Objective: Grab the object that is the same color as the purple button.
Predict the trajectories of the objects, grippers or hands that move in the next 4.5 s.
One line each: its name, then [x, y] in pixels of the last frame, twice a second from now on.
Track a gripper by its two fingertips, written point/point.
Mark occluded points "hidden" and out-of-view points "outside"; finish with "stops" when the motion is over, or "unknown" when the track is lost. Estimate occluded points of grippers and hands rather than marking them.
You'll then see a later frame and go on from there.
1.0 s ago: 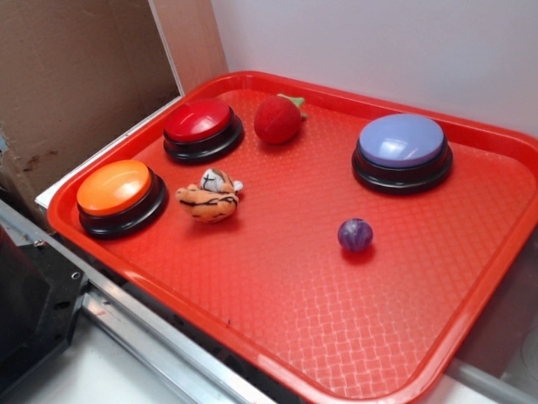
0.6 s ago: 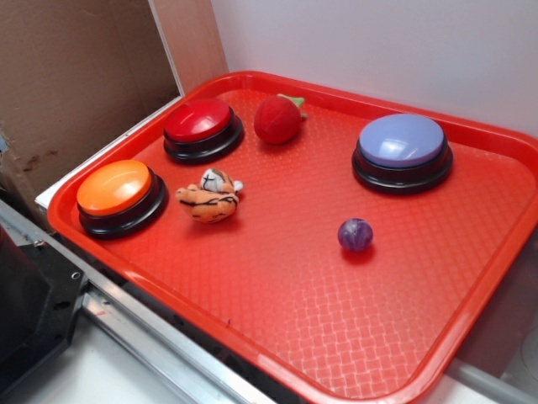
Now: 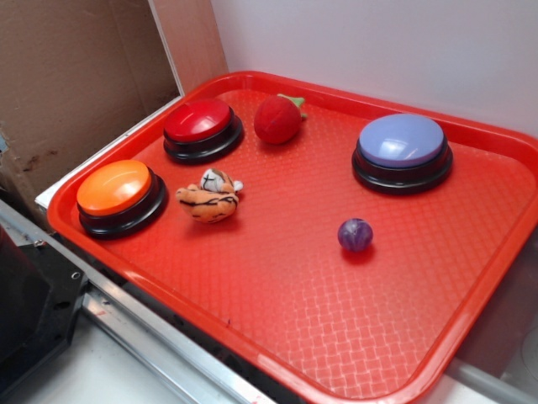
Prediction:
robot's right gripper: outside outside [268, 7]/[307, 40] [268, 12]/[304, 44] [325, 94]/[362, 129] [342, 147]/[375, 187] [325, 181]/[349, 229] [329, 217]/[350, 263] [343, 228]/[367, 271] [352, 233]/[368, 260]

